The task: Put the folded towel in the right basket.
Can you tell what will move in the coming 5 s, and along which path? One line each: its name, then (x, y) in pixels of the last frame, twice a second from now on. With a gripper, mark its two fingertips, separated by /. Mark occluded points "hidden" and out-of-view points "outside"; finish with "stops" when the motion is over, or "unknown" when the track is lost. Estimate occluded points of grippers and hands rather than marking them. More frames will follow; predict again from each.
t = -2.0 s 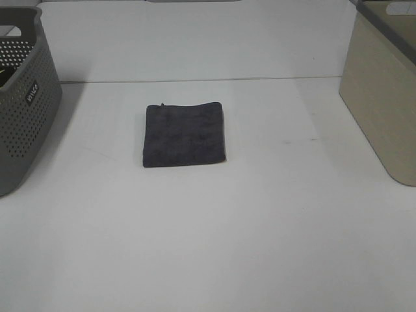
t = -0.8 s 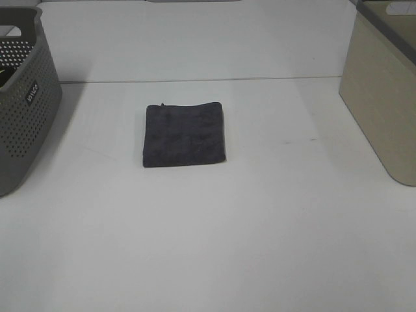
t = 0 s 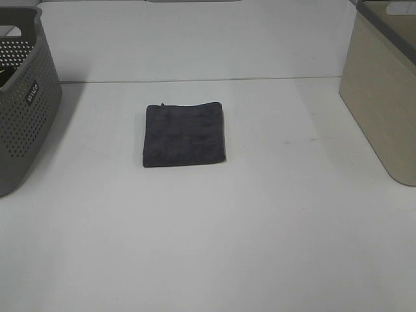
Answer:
black robot gripper: outside outside outside outside outside (395, 39)/(410, 42) (280, 41)/(322, 44) (241, 79)/(276, 89) (215, 106)/(245, 119) (208, 117)/(236, 127) (202, 129)/(227, 135)

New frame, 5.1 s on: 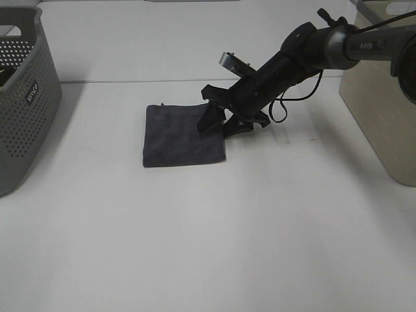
dark gray folded towel: (185, 135) (184, 135) (198, 107) (220, 53) hidden (406, 13) hidden hidden hidden hidden hidden
black robot gripper: (200, 132)/(225, 137) (207, 133)/(211, 133) (210, 85)/(213, 84) (219, 21)/(222, 21) outside outside outside outside outside outside outside

